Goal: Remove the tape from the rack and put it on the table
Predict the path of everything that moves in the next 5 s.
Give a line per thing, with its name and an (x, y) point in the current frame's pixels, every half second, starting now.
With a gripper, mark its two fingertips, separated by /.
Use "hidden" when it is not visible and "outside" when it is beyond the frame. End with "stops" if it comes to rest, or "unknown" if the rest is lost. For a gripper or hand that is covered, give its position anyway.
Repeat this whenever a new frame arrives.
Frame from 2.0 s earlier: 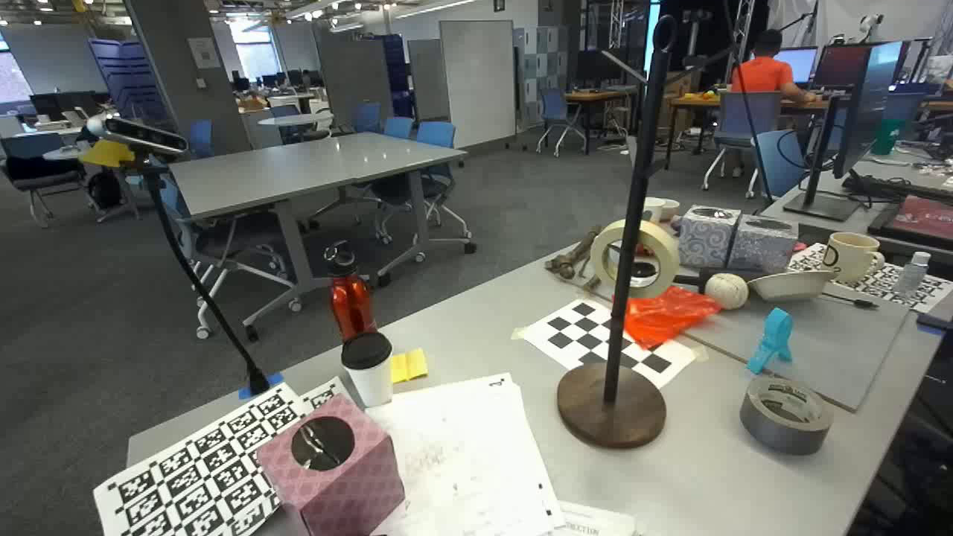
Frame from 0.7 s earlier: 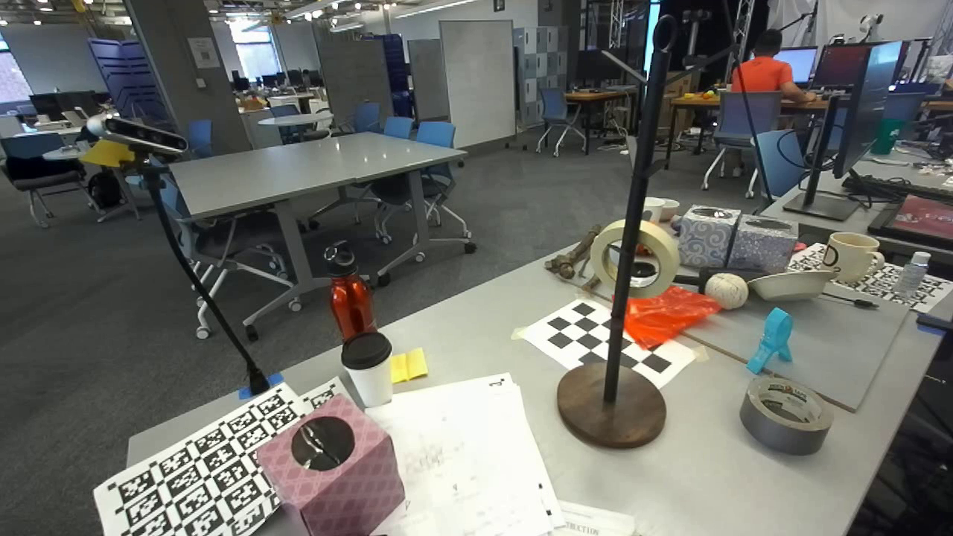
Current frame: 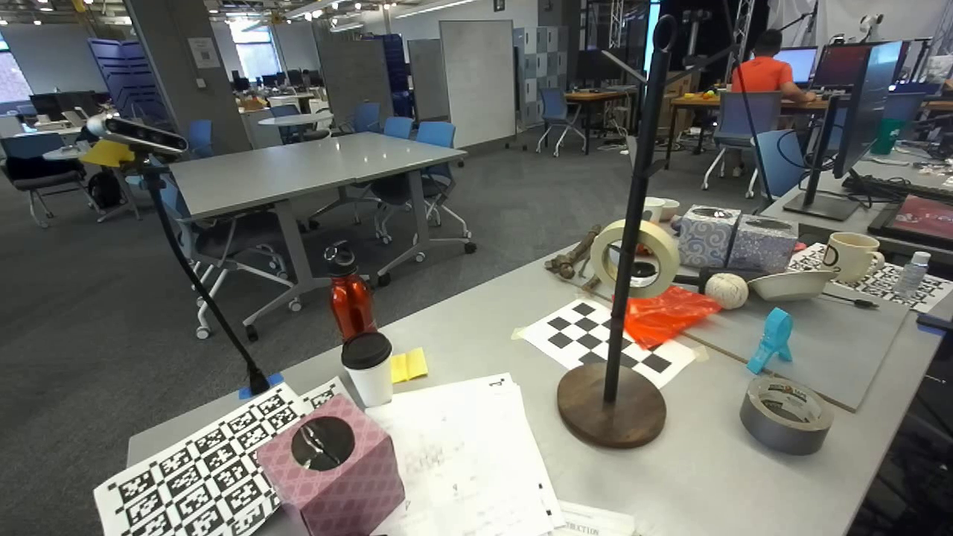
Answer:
gripper: outside outside outside outside (902, 225)/(884, 268) (839, 207)/(825, 248) (833, 215)/(817, 254) (777, 234)/(755, 269) (742, 229)/(719, 263) (720, 234)/(699, 268) (702, 230)/(679, 264)

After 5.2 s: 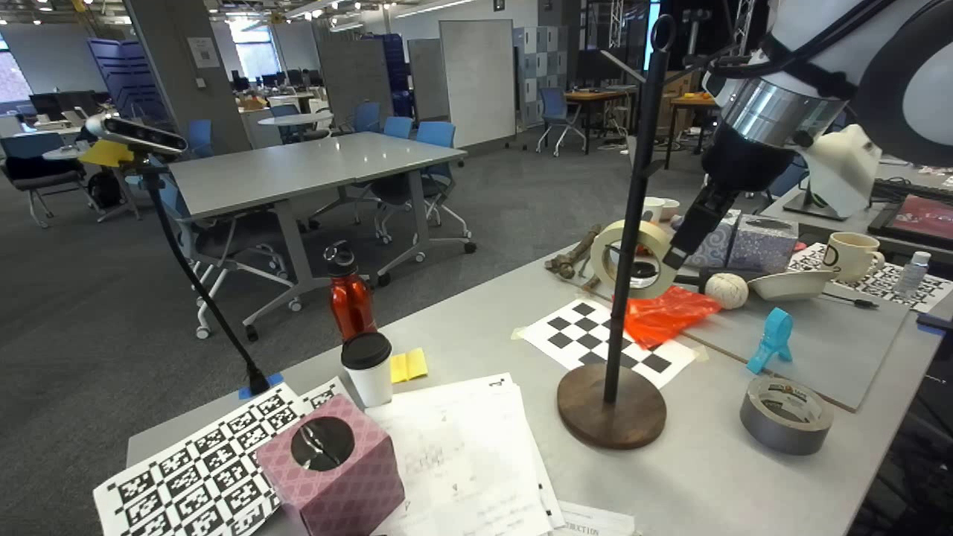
cream masking tape roll: (634, 259) (635, 258) (638, 249) (639, 235) (644, 209) (665, 204) (689, 229) (705, 269) (709, 312) (705, 363) (712, 394)
gripper: (694, 231)/(672, 263) (683, 239)/(665, 263) (678, 247)/(671, 257) (677, 239)/(670, 248) (680, 211)/(672, 220) (701, 201)/(692, 210) (725, 229)/(716, 238) (746, 277)/(735, 285) (746, 316)/(734, 323) (740, 368)/(727, 373) (763, 392)/(742, 401)

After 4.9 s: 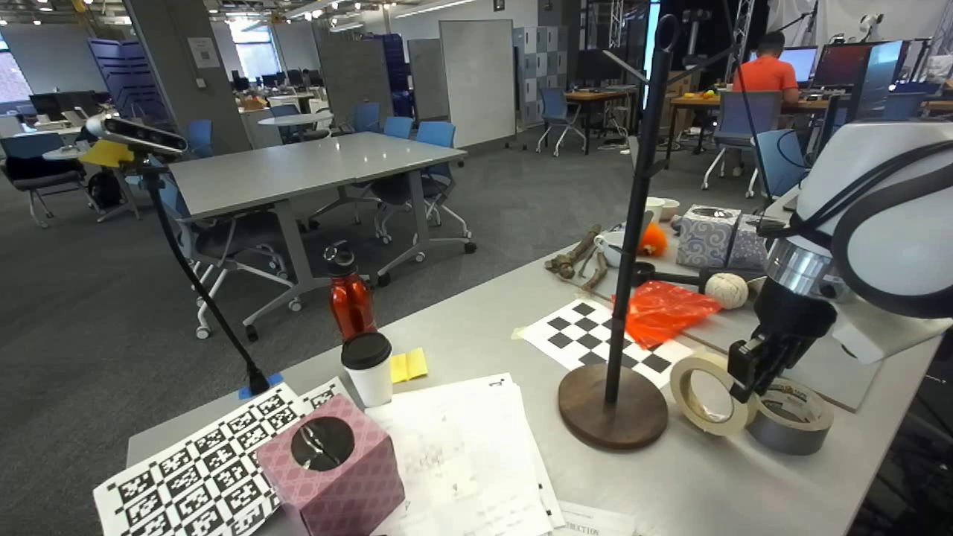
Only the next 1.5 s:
gripper: (755, 390)/(739, 397) (784, 386)/(745, 403) (790, 341)/(749, 364) (815, 298)/(771, 324)

